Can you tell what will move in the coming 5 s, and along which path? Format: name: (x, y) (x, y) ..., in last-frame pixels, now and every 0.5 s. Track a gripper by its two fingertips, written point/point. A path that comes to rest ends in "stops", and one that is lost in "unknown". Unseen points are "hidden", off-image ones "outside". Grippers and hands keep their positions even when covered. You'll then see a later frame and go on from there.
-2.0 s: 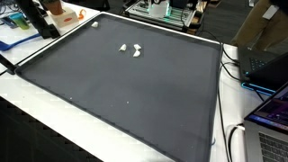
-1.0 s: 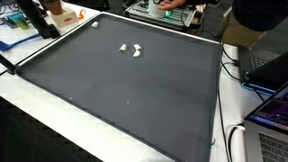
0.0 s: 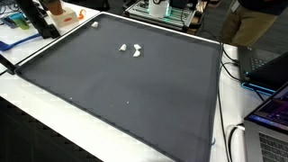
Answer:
gripper: outside outside outside outside outside (131, 5)/(152, 11) (134, 12)/(155, 19) (131, 20)/(152, 27) (127, 28)/(148, 31) (125, 30)/(146, 34) (125, 35)/(145, 40)

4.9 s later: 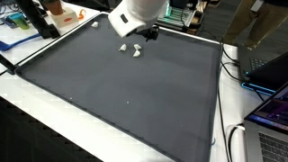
gripper: (125, 35)/(145, 39) (126, 40)/(145, 45) (123, 41)/(143, 47) (125, 40)/(143, 47) (122, 43)/(141, 50) (112, 37)/(129, 46) (112, 37)/(127, 47) (105, 42)/(114, 53) (96, 37)/(101, 47) stops

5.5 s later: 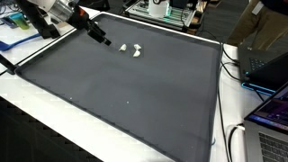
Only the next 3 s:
gripper: (105, 35)/(110, 44) (111, 30)/(117, 37) (108, 26)/(117, 33) (93, 15)/(107, 22) (90, 17)/(107, 21) (93, 15)/(110, 17) (106, 6)/(122, 4)

